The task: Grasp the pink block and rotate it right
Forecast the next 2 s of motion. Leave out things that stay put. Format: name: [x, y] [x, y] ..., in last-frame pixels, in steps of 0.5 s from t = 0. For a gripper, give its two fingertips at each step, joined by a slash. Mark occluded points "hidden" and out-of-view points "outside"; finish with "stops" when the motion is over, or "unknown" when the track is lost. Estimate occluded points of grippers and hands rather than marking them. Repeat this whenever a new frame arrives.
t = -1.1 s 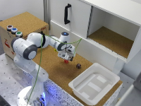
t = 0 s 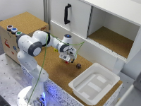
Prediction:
pink block: [66, 61] [66, 61] [67, 61] [66, 59] [66, 58]
gripper: [70, 59]/[66, 58] [69, 59]/[67, 58] [69, 58]/[67, 57] [69, 57]/[66, 56] [69, 56]/[66, 54]

